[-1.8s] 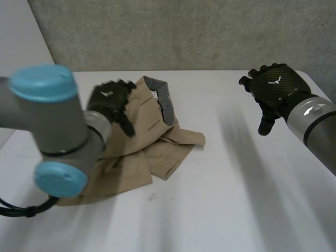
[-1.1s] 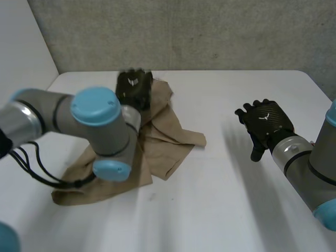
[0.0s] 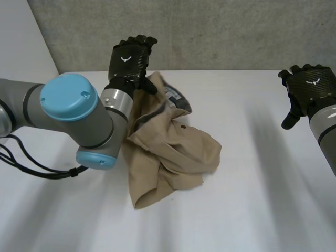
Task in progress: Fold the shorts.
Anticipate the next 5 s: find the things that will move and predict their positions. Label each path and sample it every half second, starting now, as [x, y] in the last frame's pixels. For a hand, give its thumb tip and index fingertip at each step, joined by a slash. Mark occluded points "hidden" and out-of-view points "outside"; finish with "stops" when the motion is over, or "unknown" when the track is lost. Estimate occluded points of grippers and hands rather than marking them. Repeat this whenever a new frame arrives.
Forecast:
khaki shorts: [164, 142] [159, 147] [158, 147] [155, 120] [198, 171] [197, 170] [195, 170] [191, 163] [185, 152] [184, 154] [181, 155]
left black-gloved robot hand: [155, 91]/[156, 41] [123, 135]/[117, 86] [126, 148]/[122, 123] [158, 25]/[153, 14] [228, 118]/[247, 61] [191, 201]/[203, 144] [178, 242]/[187, 187] [166, 212]/[174, 170] [145, 154]/[151, 133] [138, 154]/[144, 135] [132, 163]/[141, 117]
right black-gloved robot hand: [285, 127]/[280, 75] [228, 139]/[201, 95] [213, 152]/[188, 108] [250, 140]/[237, 94] [299, 132]/[290, 85] [294, 163]/[271, 128] [286, 171]/[266, 148] [272, 163]/[260, 148] [256, 156]/[249, 145] [258, 172]/[240, 143] [247, 161]/[241, 149]

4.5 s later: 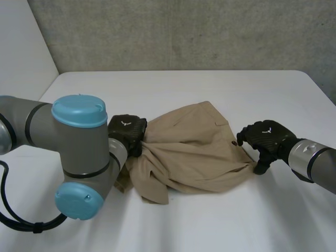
khaki shorts: [184, 154] [181, 155] [181, 155] [181, 154] [185, 148] [193, 137] [204, 142] [205, 153] [202, 84] [193, 73] [189, 116]
left black-gloved robot hand: [138, 154]/[144, 135] [132, 163]/[141, 117] [135, 176]/[138, 141] [135, 177]/[137, 152] [133, 167]/[138, 143] [130, 166]/[143, 135] [117, 176]/[136, 134] [115, 156]/[133, 121] [123, 39]/[129, 19] [111, 78]/[121, 42] [112, 113]/[125, 71]
right black-gloved robot hand: [258, 172]/[240, 143] [247, 161]/[241, 149] [248, 163]/[242, 150] [247, 160]/[242, 148] [251, 150]/[245, 137] [261, 138]/[256, 123] [286, 143]/[276, 126] [302, 129]/[293, 110] [294, 49]/[289, 31] [275, 73]/[270, 55] [276, 127]/[264, 108]

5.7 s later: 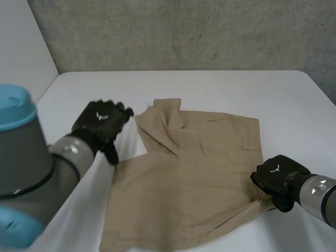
khaki shorts: [185, 177] [185, 177] [185, 177] [183, 174] [182, 176] [182, 176] [180, 176] [178, 173] [177, 169] [177, 166] [180, 161]
left black-gloved robot hand: [114, 162]/[131, 113] [135, 139]/[145, 113] [149, 126]/[155, 109] [125, 145]/[137, 128] [125, 138]/[139, 113] [136, 130]/[148, 105] [131, 135]/[140, 113] [126, 149]/[137, 117] [131, 171]/[147, 124] [126, 228]/[141, 178] [125, 223]/[136, 189]
right black-gloved robot hand: [277, 204]/[256, 181] [273, 205]/[252, 182] [272, 204]/[252, 182] [275, 203]/[255, 180] [274, 205]/[254, 183] [274, 204]/[254, 182] [274, 203]/[254, 182] [270, 193]/[254, 174] [263, 175]/[255, 161] [259, 165]/[254, 152] [258, 159]/[254, 146]

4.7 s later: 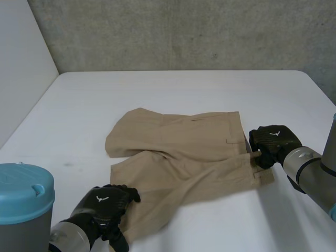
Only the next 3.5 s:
khaki shorts: [177, 165] [183, 157] [185, 131] [184, 130] [184, 130] [184, 130] [212, 135] [205, 132]
left black-gloved robot hand: [124, 250]/[138, 200] [125, 195]/[134, 172] [124, 109]/[130, 90] [133, 113]/[145, 80] [129, 115]/[137, 68] [131, 154]/[140, 106] [128, 161]/[137, 113] [123, 153]/[131, 103]
right black-gloved robot hand: [258, 161]/[254, 149] [259, 157]/[254, 144] [249, 113]/[244, 94] [241, 108]/[230, 78] [252, 124]/[243, 82] [251, 151]/[243, 124] [289, 139]/[285, 124] [214, 123]/[201, 108]

